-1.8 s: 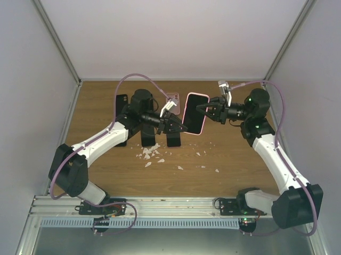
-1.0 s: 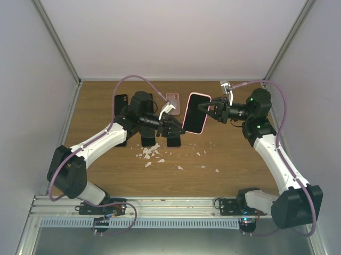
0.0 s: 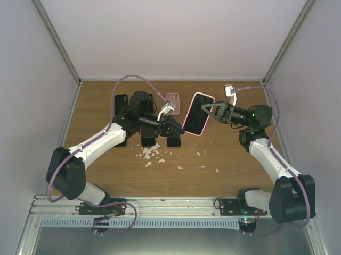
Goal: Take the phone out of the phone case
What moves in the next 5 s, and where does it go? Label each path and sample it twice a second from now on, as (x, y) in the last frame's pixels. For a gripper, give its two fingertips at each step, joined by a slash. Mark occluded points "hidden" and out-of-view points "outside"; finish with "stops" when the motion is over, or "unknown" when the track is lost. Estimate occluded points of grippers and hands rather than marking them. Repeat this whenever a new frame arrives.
black-screen phone: (199, 114) (200, 114) (199, 114) (194, 115) (190, 115) (188, 117) (185, 116) (181, 111) (175, 110) (170, 109) (170, 109)
pink phone case: (199, 114) (200, 114) (199, 114) (194, 114) (191, 114) (188, 116) (185, 115) (181, 111) (175, 110) (170, 109) (170, 110)
robot's left gripper: (184, 130)/(183, 131) (184, 129)/(183, 130) (183, 127)/(183, 128) (182, 119)/(182, 123) (183, 112)/(182, 118) (182, 113)/(182, 115) (182, 114)/(182, 114) (173, 106)/(173, 106) (166, 108)/(167, 107) stops
robot's right gripper: (201, 107)/(201, 106) (203, 107)/(202, 107) (202, 108)/(201, 107) (194, 110)/(194, 108) (191, 110)/(191, 109) (187, 111)/(187, 110) (187, 113)/(186, 110) (191, 104)/(199, 96) (181, 115)/(191, 101) (171, 123)/(179, 107) (170, 123)/(177, 108)

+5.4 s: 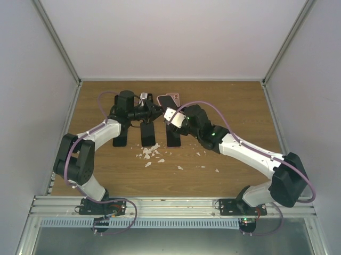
black-screen phone: (169, 108) (170, 110) (170, 110) (169, 108) (170, 108) (172, 108) (174, 91) (185, 98) (197, 120) (201, 132) (201, 138)
pink phone case: (169, 109) (170, 110) (169, 111) (168, 109) (168, 110) (167, 112) (165, 110) (161, 109) (157, 108) (155, 109) (153, 110)
robot's left gripper: (165, 111)/(165, 109) (165, 113)/(166, 112) (166, 114)/(166, 112) (166, 112)/(166, 111) (167, 112)/(167, 111) (166, 111)/(167, 110) (163, 113)/(163, 112) (157, 112)/(157, 111) (152, 112)/(153, 111) (150, 112)/(151, 111) (149, 113)/(149, 112)
robot's right gripper: (171, 120)/(177, 107) (170, 122)/(176, 107) (170, 120)/(174, 110) (172, 114)/(174, 108) (173, 112)/(174, 110) (174, 111)/(175, 109) (180, 100)/(180, 98) (191, 98)/(192, 97) (204, 126)/(205, 125) (203, 136)/(203, 134) (200, 140)/(201, 137)

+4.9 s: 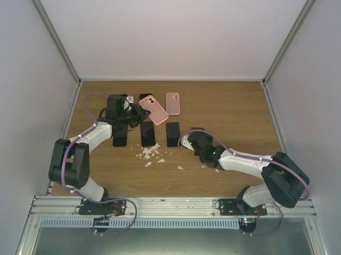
pink phone case: (153, 110) (153, 110) (153, 110) (153, 110) (154, 110) (157, 110) (166, 111) (176, 111) (184, 110) (193, 107) (197, 111)
robot's left gripper: (149, 113)/(150, 112) (148, 113)/(149, 112) (148, 113)/(149, 112) (148, 113)/(149, 112) (148, 113)/(149, 112) (151, 113)/(152, 112) (165, 112)/(166, 111) (172, 113)/(173, 113) (177, 115)/(178, 115) (174, 113)/(183, 113) (170, 111)/(181, 110)
robot's right gripper: (201, 138)/(201, 136) (198, 145)/(199, 139) (195, 148)/(197, 139) (193, 150)/(196, 138) (188, 148)/(193, 131) (189, 120)/(200, 106) (180, 120)/(189, 110) (186, 114)/(190, 110) (186, 113)/(188, 112) (197, 108)/(198, 107) (203, 111)/(203, 111)

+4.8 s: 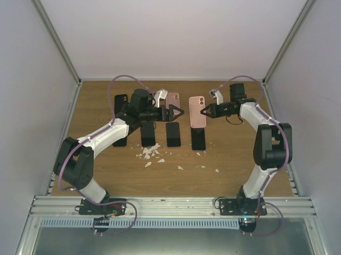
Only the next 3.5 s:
robot's left gripper: (172, 112)/(183, 112) (169, 110)/(180, 109) (167, 109)/(178, 107) (162, 108)/(173, 106) (155, 106)/(166, 103) (140, 79)/(154, 80) (111, 80)/(126, 82) (106, 110)/(122, 113)
robot's right gripper: (201, 112)/(202, 112) (201, 107)/(202, 107) (200, 108)/(201, 108) (200, 107)/(203, 107) (199, 105)/(209, 105) (202, 89)/(216, 85) (216, 85)/(231, 78) (223, 111)/(237, 106)

